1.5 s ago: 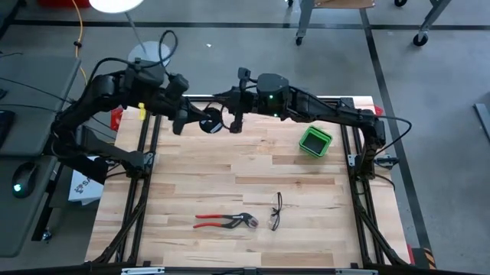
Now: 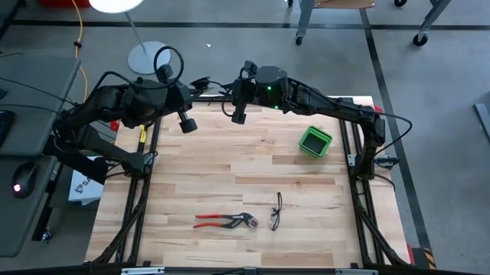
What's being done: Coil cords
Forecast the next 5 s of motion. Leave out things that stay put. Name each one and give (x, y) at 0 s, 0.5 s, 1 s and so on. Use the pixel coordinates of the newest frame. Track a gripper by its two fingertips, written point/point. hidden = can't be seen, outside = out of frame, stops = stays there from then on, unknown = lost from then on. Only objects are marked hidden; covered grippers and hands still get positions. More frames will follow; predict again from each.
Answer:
black spool of cord: (199, 86) (201, 80) (203, 75) (204, 69) (201, 64) (186, 54) (179, 50) (184, 51) (184, 51) (184, 49) (198, 56)
robot's left gripper: (201, 90)/(201, 91) (195, 88)/(195, 88) (197, 78)/(198, 78) (202, 68)/(202, 68) (195, 61)/(195, 61) (181, 53)/(181, 53) (171, 46)/(171, 46) (176, 46)/(176, 46) (174, 44)/(174, 44) (174, 44)/(174, 44) (187, 34)/(187, 34)
robot's right gripper: (221, 92)/(222, 88) (225, 87)/(225, 87) (223, 92)/(223, 92) (222, 93)/(223, 89) (221, 92)/(224, 84) (217, 86)/(220, 77) (213, 83)/(216, 74) (213, 77)/(217, 69) (215, 74)/(219, 66) (215, 72)/(216, 71) (207, 93)/(207, 93)

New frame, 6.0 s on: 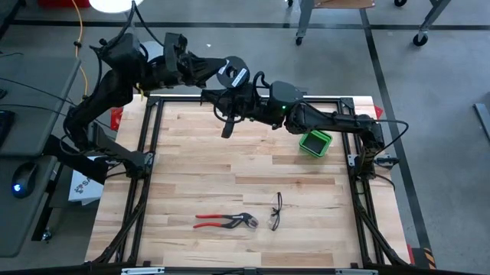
black spool of cord: (233, 73) (233, 70) (233, 67) (233, 70) (221, 84) (208, 97) (200, 86) (200, 71) (209, 68) (208, 78) (218, 91)
robot's left gripper: (227, 62)/(227, 62) (215, 54)/(215, 54) (224, 52)/(224, 52) (227, 59)/(227, 59) (216, 76)/(216, 76) (202, 89)/(202, 89) (199, 88)/(199, 88) (199, 68)/(199, 68) (208, 65)/(208, 65) (206, 70)/(206, 70) (219, 99)/(219, 99)
robot's right gripper: (202, 93)/(202, 93) (204, 91)/(204, 91) (207, 75)/(207, 75) (212, 60)/(212, 60) (212, 57)/(212, 57) (209, 64)/(209, 64) (210, 71)/(210, 71) (211, 73)/(211, 73) (209, 78)/(211, 73) (212, 82)/(215, 76) (235, 84)/(236, 76)

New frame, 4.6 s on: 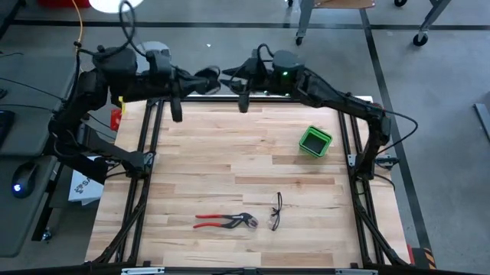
black spool of cord: (207, 81) (221, 93) (234, 105) (240, 110) (240, 111) (237, 105) (236, 93) (235, 91) (233, 90) (231, 89) (228, 84)
robot's left gripper: (206, 78)/(206, 78) (226, 105)/(226, 105) (241, 116)/(241, 116) (246, 119)/(246, 119) (247, 117)/(247, 117) (242, 112)/(242, 112) (238, 95)/(238, 95) (238, 94)/(238, 94) (237, 93)/(237, 93) (237, 93)/(237, 93) (234, 84)/(234, 84)
robot's right gripper: (218, 81)/(220, 74) (234, 90)/(234, 82) (236, 108)/(236, 100) (237, 111)/(236, 103) (236, 108)/(236, 108) (246, 90)/(246, 90) (254, 75)/(254, 75) (257, 75)/(257, 75) (252, 78)/(258, 66) (251, 76)/(253, 74) (248, 87)/(248, 87)

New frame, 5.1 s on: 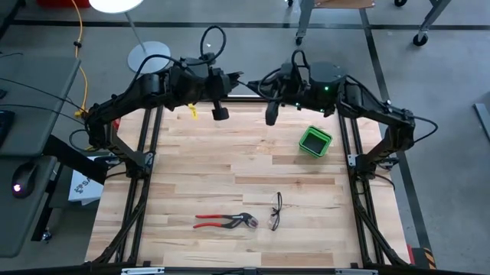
black spool of cord: (227, 82) (230, 81) (234, 74) (239, 65) (243, 60) (244, 59) (232, 70) (225, 111) (225, 149) (230, 163) (238, 169)
robot's left gripper: (234, 82)/(234, 82) (233, 79)/(233, 79) (236, 76)/(236, 76) (234, 61)/(234, 61) (237, 48)/(237, 48) (240, 50)/(240, 50) (234, 62)/(234, 62) (226, 101)/(226, 101) (222, 144)/(222, 144) (228, 158)/(228, 158) (238, 161)/(240, 161)
robot's right gripper: (248, 87)/(248, 87) (266, 71)/(266, 71) (272, 70)/(272, 70) (261, 74)/(261, 74) (242, 82)/(242, 82) (238, 86)/(242, 79) (239, 92)/(243, 83) (266, 105)/(270, 97) (280, 128)/(285, 124) (280, 135)/(285, 132) (281, 135)/(286, 131)

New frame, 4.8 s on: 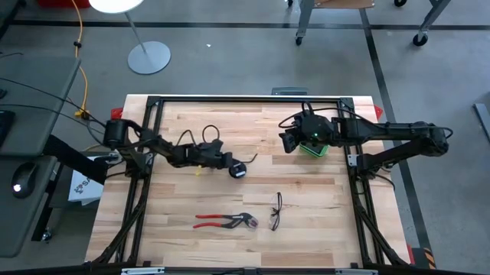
robot's left gripper: (237, 163)/(237, 162) (237, 159)/(241, 158) (232, 135)/(234, 136) (209, 150)/(209, 150) (205, 161)/(205, 161) (207, 157)/(207, 157) (207, 157)/(207, 157) (206, 158)/(206, 158) (205, 158)/(205, 158) (204, 159)/(204, 159) (200, 153)/(200, 153)
robot's right gripper: (279, 135)/(285, 132) (287, 133)/(292, 128) (301, 130)/(306, 125) (301, 137)/(301, 137) (304, 139)/(304, 139) (294, 161)/(294, 161) (286, 152)/(286, 152) (289, 152)/(289, 152) (298, 156)/(298, 156) (300, 159)/(300, 159) (302, 148)/(302, 148)

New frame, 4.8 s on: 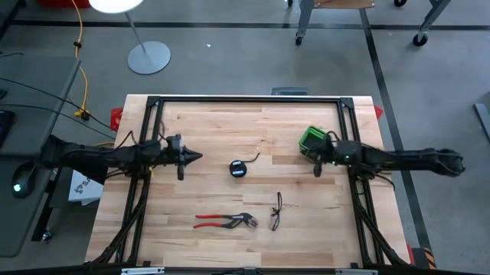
robot's left gripper: (202, 156)/(202, 156) (196, 151)/(196, 151) stops
robot's right gripper: (300, 153)/(300, 153) (308, 142)/(308, 142) (309, 144)/(309, 144) stops

